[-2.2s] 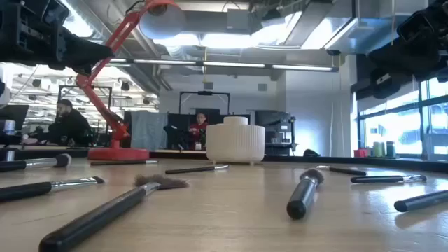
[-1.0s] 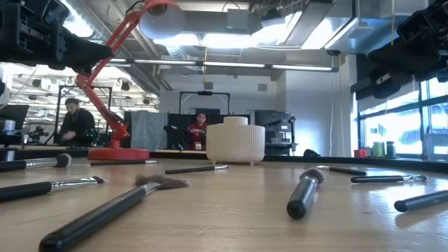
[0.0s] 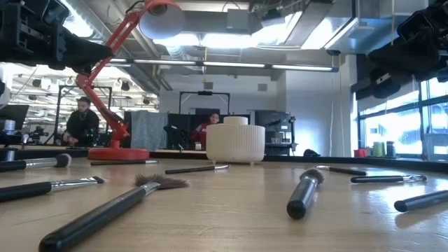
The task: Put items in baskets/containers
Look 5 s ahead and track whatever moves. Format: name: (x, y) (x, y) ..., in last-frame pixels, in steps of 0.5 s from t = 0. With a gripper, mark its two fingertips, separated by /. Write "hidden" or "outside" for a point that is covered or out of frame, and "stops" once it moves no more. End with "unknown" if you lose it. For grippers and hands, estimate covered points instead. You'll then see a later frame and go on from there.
small black makeup brush: (342, 170) (342, 170) (342, 170) (342, 170) (342, 170) (342, 170) (342, 170) (296, 119) (252, 88) (238, 119) (236, 131)
robot's left gripper: (113, 53)/(113, 53) (113, 53)/(113, 52) (113, 53)/(113, 53) (118, 45)/(117, 45) (120, 63)/(120, 62) (117, 62)/(117, 62) (120, 65)/(120, 65) (122, 46)/(122, 46) (130, 74)/(130, 74) (139, 84)/(140, 84) (147, 100)/(147, 99)
robot's right gripper: (370, 60)/(368, 62) (360, 43)/(359, 45) (343, 84)/(343, 85) (330, 121)/(331, 122) (314, 145)/(317, 146) (312, 169)/(319, 169) (316, 174)/(317, 174) (280, 112)/(280, 112) (253, 58)/(253, 58) (238, 84)/(240, 84) (240, 88)/(245, 89)

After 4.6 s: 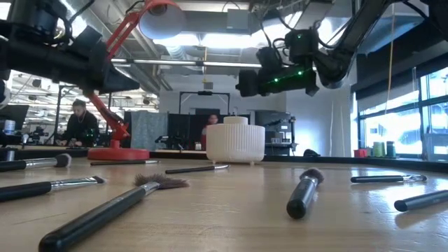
thin black makeup brush: (125, 162) (125, 162) (125, 162) (125, 162) (125, 162) (176, 117) (229, 90) (240, 112) (239, 133) (239, 133) hidden
robot's left gripper: (140, 88)/(140, 88) (151, 105)/(151, 105) (169, 145)/(173, 146) (156, 160)/(160, 162) (157, 165)/(158, 165) (204, 102)/(204, 102) (242, 60)/(242, 60) (243, 83)/(244, 83) (239, 87)/(243, 86) (232, 118)/(235, 118) (229, 166)/(234, 166)
robot's right gripper: (237, 87)/(240, 86) (245, 84)/(250, 86) (276, 107)/(280, 107) (280, 111)/(283, 111) (279, 111)/(283, 111) (278, 110)/(282, 110) (278, 110)/(282, 110) (278, 110)/(282, 110) (279, 110)/(282, 110) (281, 106)/(285, 106) (299, 74)/(302, 79)

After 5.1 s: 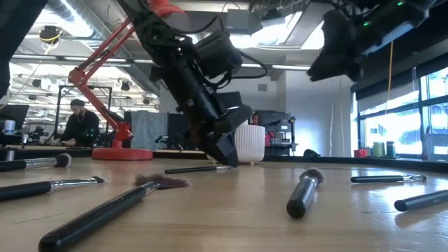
thin black makeup brush: (197, 169) (187, 168) (213, 128) (248, 79) (240, 110) (237, 129) stops
robot's left gripper: (231, 168)/(236, 167) (220, 175)/(220, 175) (251, 69)/(251, 69) (252, 58)/(252, 58) (243, 84)/(244, 84) (249, 81)/(252, 82) (180, 87)/(182, 86) (119, 99)/(122, 103) (64, 139)/(70, 146) (68, 147)/(75, 154) (66, 149)/(71, 154)
robot's right gripper: (309, 74)/(311, 79) (321, 72)/(324, 76) (321, 72)/(324, 76) (320, 71)/(323, 75) (320, 71)/(323, 75) (320, 72)/(323, 76) (324, 77)/(327, 80) stops

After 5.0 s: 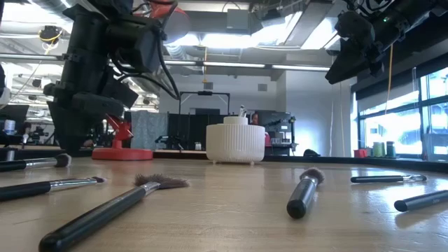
round-headed makeup brush: (32, 164) (25, 164) (27, 163) (90, 139) (214, 89) (224, 97) (223, 110) (220, 125) (217, 137) hidden hidden
robot's left gripper: (66, 149)/(71, 154) (49, 154)/(56, 162) (44, 166)/(49, 170) (128, 135)/(129, 135) (225, 61)/(226, 62) (229, 75)/(230, 75) (227, 88)/(229, 88) (234, 91)/(238, 92) (164, 113)/(165, 111) (187, 159)/(186, 155) (303, 119)/(309, 115)
robot's right gripper: (326, 78)/(329, 82) (325, 77)/(328, 81) (317, 68)/(320, 72) (316, 67)/(319, 71) (324, 77)/(327, 80) (325, 77)/(328, 81) (325, 77)/(328, 81) (328, 80)/(331, 84) (329, 82)/(333, 85) (329, 82)/(333, 85) (327, 94)/(331, 97)

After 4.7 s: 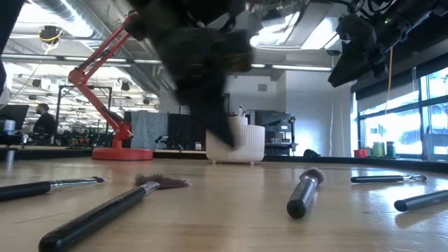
robot's left gripper: (240, 148)/(242, 145) (298, 124)/(305, 120) (280, 126)/(288, 125) (270, 130)/(279, 129) (269, 141)/(280, 134) (274, 148)/(284, 143) (290, 136)/(302, 128) (270, 152)/(284, 146) (270, 134)/(285, 129) (274, 149)/(290, 143) (295, 163)/(313, 155)
robot's right gripper: (328, 82)/(332, 85) (325, 104)/(329, 106) (309, 132)/(314, 133) (305, 160)/(310, 161) (317, 168)/(320, 168) (321, 167)/(326, 169) (330, 168)/(335, 171) (306, 146)/(310, 147) (276, 122)/(280, 124) (309, 126)/(313, 124) (309, 79)/(314, 80)

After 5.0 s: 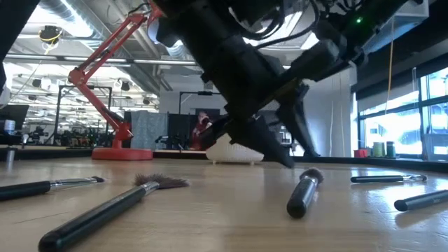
thick powder brush: (305, 193) (289, 164) (273, 135) (258, 106) (253, 80) (237, 97) (223, 105) (218, 116) (220, 134) stops
fan makeup brush: (113, 209) (113, 209) (113, 209) (113, 209) (113, 209) (113, 209) (113, 209) (113, 209) (113, 209) (113, 209) (124, 208)
robot's left gripper: (295, 163)/(313, 155) (300, 181)/(319, 173) (302, 179)/(302, 178) (259, 90)/(259, 90) (247, 61)/(247, 61) (232, 77)/(233, 77) (214, 89)/(214, 89) (214, 92)/(217, 93) (218, 121)/(225, 121) (170, 146)/(185, 144) (131, 197)/(163, 198)
robot's right gripper: (309, 79)/(314, 80) (298, 71)/(301, 73) (299, 72)/(302, 74) (308, 82)/(311, 84) (325, 90)/(329, 91) (340, 98)/(343, 100) stops

